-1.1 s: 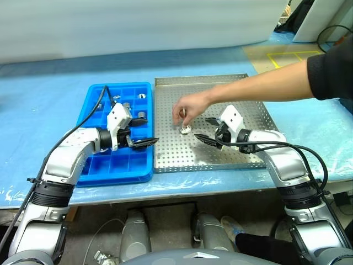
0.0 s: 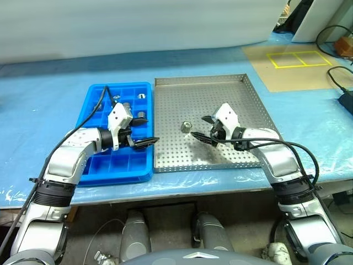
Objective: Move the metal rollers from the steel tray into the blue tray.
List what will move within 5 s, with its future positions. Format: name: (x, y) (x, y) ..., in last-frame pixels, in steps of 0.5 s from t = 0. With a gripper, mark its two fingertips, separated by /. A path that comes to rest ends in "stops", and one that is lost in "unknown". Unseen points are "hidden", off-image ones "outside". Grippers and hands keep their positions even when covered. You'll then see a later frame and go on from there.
metal roller: (186, 128) (186, 128) (186, 127) (186, 126) (179, 119) (155, 119) (125, 140) (125, 148) (127, 152) (129, 157) (129, 159)
left gripper: (159, 139)/(148, 120) (162, 140)/(151, 122) (162, 140)/(151, 123) (162, 139)/(151, 121) (154, 135)/(143, 116) (133, 130)/(120, 110) (113, 138)/(95, 120) (108, 138)/(89, 121) (124, 136)/(106, 119) (139, 133)/(123, 117) (151, 131)/(136, 115)
right gripper: (190, 132)/(201, 118) (170, 132)/(180, 118) (174, 131)/(182, 120) (178, 130)/(183, 123) (169, 123)/(177, 114) (147, 125)/(155, 113) (119, 148)/(126, 134) (124, 153)/(131, 138) (154, 137)/(161, 123) (183, 120)/(191, 109) (195, 114)/(203, 104)

